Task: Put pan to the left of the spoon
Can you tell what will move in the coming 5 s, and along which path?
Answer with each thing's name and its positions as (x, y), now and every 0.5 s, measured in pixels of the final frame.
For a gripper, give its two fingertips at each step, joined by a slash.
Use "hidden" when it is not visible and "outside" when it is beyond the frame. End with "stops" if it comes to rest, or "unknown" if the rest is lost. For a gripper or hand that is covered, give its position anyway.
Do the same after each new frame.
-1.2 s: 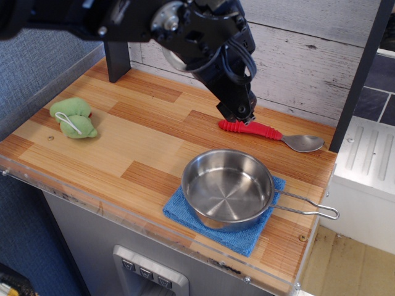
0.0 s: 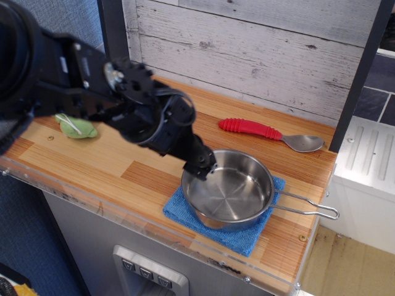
steel pan with wire handle: (229, 190) (229, 190) (237, 193) (243, 190) (230, 157) (217, 124) (197, 97) (176, 93) (169, 101) (166, 108) (165, 109)
folded blue cloth: (225, 201) (225, 201) (232, 204) (238, 207) stops
black robot gripper: (212, 169)/(201, 178) (218, 176)/(209, 186) (226, 178)/(210, 186) (229, 172)/(207, 178) (216, 134)/(195, 145) (203, 97)/(184, 111) (182, 66)/(166, 84) (161, 61)/(150, 79) (154, 70)/(145, 87) (152, 77)/(144, 94) (148, 68)/(141, 84)

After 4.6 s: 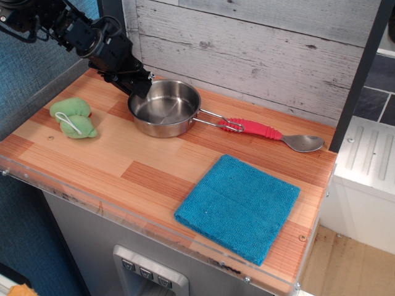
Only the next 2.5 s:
black robot gripper: (151, 77)/(143, 95) (147, 66)/(140, 81) (152, 51)/(146, 65) (167, 35)/(159, 49) stops

